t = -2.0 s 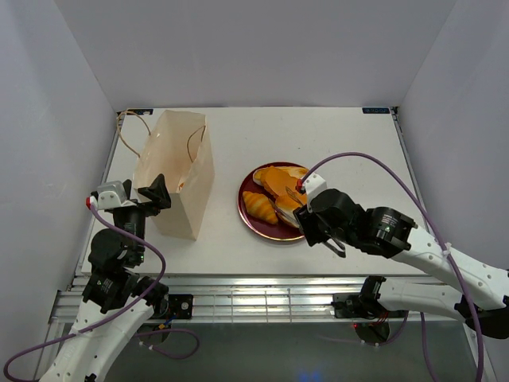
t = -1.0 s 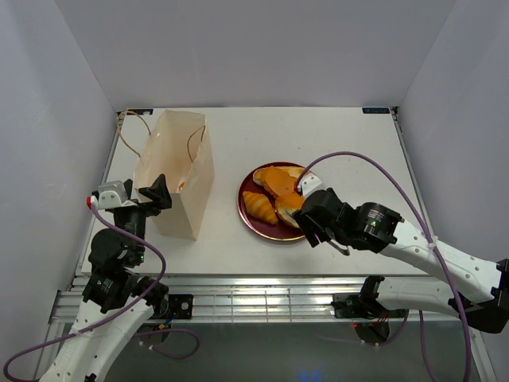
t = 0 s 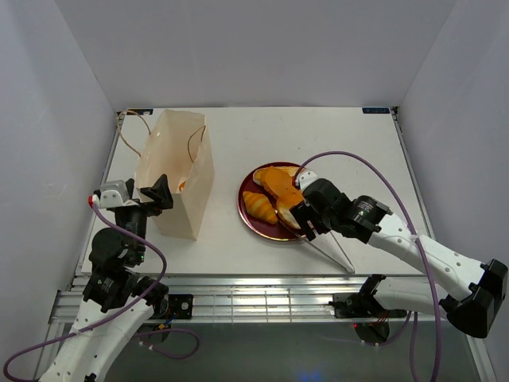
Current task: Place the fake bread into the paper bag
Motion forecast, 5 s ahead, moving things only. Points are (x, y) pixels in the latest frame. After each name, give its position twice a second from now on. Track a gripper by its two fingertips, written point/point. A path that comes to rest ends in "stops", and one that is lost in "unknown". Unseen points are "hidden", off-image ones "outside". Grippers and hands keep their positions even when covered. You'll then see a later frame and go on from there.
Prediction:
oval bread roll: (294, 210) (294, 210) (294, 210) (294, 210) (292, 205) (280, 185) stops
metal tongs: (321, 237) (321, 237) (321, 237) (321, 237) (318, 232) (304, 210) stops
dark red plate: (282, 201) (282, 201) (282, 201) (282, 201) (280, 196) (268, 177) stops
croissant: (260, 207) (260, 207) (260, 207) (260, 207) (259, 202) (247, 182) stops
flat orange bread slice: (289, 190) (289, 190) (289, 190) (289, 190) (287, 186) (277, 168) stops
small pale baguette: (283, 176) (283, 176) (283, 176) (283, 176) (282, 171) (271, 153) stops
robot's left gripper: (133, 177)/(165, 173) (134, 177)/(166, 173) (136, 177)/(167, 173) (137, 177)/(168, 173) (138, 176)/(169, 174) (138, 176)/(169, 174) (139, 176)/(171, 174) (141, 176)/(172, 174) stops
robot's right gripper: (306, 227)/(327, 212) (304, 237)/(326, 221) (306, 235)/(328, 218) (301, 230)/(322, 215) (296, 222)/(318, 208) (280, 196)/(300, 182) (295, 201)/(316, 187) (304, 215)/(324, 198) (300, 216)/(318, 199) (299, 219)/(316, 203) (298, 221)/(316, 204)

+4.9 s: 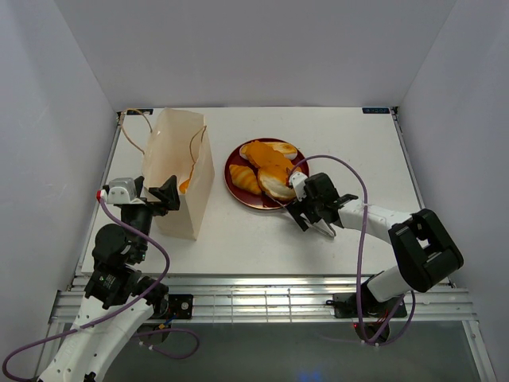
oval bread roll: (278, 184) (277, 183) (276, 181) (276, 179) (279, 174) (266, 155) (240, 132) (202, 112) (177, 128) (164, 141) (160, 136)
metal tongs: (303, 207) (303, 207) (303, 205) (304, 200) (306, 194) (298, 179) (276, 159) (244, 142) (217, 153) (202, 162) (201, 158)
robot's right gripper: (299, 221)/(316, 205) (300, 220)/(314, 207) (301, 218)/(312, 208) (301, 210)/(313, 201) (300, 202)/(313, 193) (292, 195)/(305, 184) (276, 174)/(289, 161) (242, 157)/(256, 140) (207, 163)/(220, 146) (203, 176)/(214, 160) (201, 174)/(213, 157)

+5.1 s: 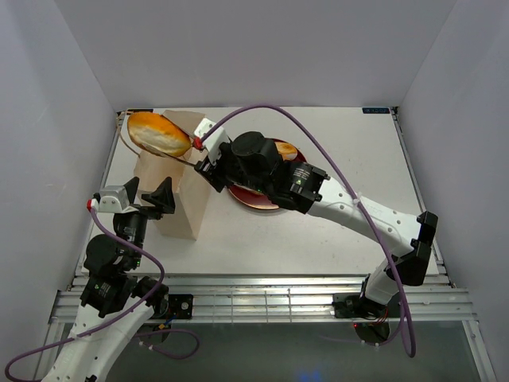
oval bread roll: (159, 135) (156, 133) (154, 132) (155, 131) (156, 131) (157, 131) (158, 131) (163, 134) (168, 146) (170, 164) (173, 182)
metal tongs: (200, 157) (197, 156) (193, 154) (193, 154) (193, 153) (193, 152) (194, 152) (197, 152) (211, 154) (235, 157) (259, 160)
robot's right gripper: (199, 172)/(211, 155) (194, 162)/(206, 145) (193, 170)/(204, 153) (193, 169)/(206, 152) (193, 170)/(207, 151) (194, 170)/(209, 149) (194, 169)/(209, 147) (195, 168)/(211, 145) (195, 163)/(211, 142) (196, 156)/(211, 135) (240, 157)/(259, 140)

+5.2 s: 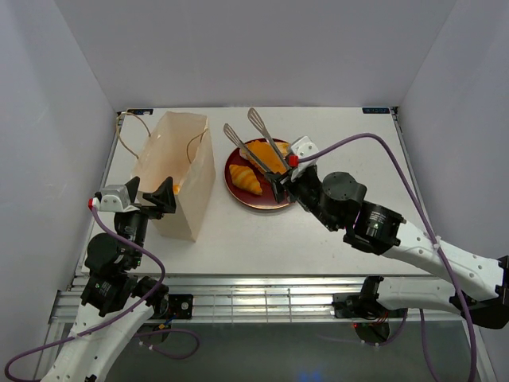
metal tongs: (269, 162) (293, 174) (295, 182) (289, 189) (315, 188) (334, 195) (335, 203) (331, 210) stops
robot's right gripper: (264, 173)/(283, 159) (286, 187)/(304, 178) (292, 193)/(309, 184) (281, 199)/(296, 189) (306, 188)/(324, 185) (327, 199)/(346, 201) (327, 207)/(345, 209) (323, 213)/(342, 215) (320, 211)/(343, 213) (318, 171)/(343, 170) (329, 174)/(356, 174)

